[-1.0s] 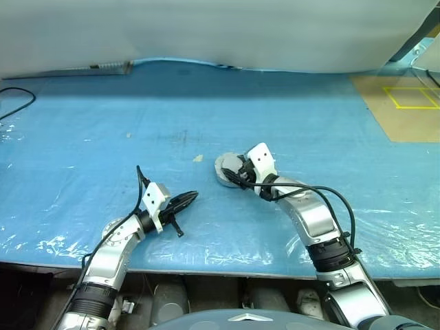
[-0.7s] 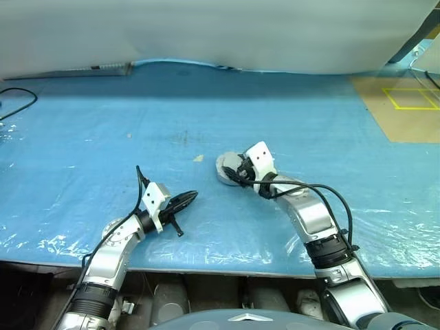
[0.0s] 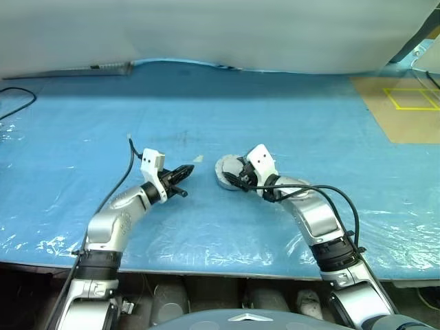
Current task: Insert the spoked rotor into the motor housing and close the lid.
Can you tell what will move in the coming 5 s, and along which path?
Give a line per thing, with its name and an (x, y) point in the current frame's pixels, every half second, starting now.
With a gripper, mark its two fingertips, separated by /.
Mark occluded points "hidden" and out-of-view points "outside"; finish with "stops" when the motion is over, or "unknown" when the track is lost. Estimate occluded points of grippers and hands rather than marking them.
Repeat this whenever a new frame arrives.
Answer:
gray round motor housing: (232, 172) (226, 180) (226, 180) (226, 180) (226, 180) (229, 180) (232, 181) (231, 181) (230, 181) (226, 174) (220, 161)
left gripper: (194, 166)/(192, 166) (206, 169)/(203, 171) (211, 171)/(208, 174) (214, 172)/(211, 174) (215, 170)/(213, 172) (217, 169)/(214, 172) (221, 169)/(219, 172) (220, 171)/(217, 173) (219, 172)/(216, 175) (215, 166)/(213, 172) (208, 155)/(209, 166)
right gripper: (223, 173)/(237, 158) (217, 181)/(231, 165) (216, 181)/(230, 165) (216, 181)/(230, 164) (217, 178)/(231, 164) (223, 165)/(239, 161) (239, 162)/(243, 166) (240, 171)/(243, 176) (240, 180)/(243, 186) (236, 174)/(240, 182) (231, 162)/(234, 171)

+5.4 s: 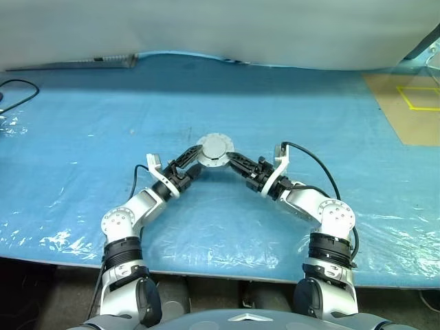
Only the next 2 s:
gray round motor housing: (214, 151) (212, 153) (210, 154) (195, 143) (195, 131)
left gripper: (202, 146)/(206, 162) (208, 146)/(210, 164) (208, 148)/(208, 163) (195, 135)/(196, 148) (199, 124)/(197, 135)
right gripper: (226, 153)/(229, 163) (223, 155)/(227, 165) (222, 156)/(226, 166) (213, 168)/(233, 161) (217, 178)/(238, 164)

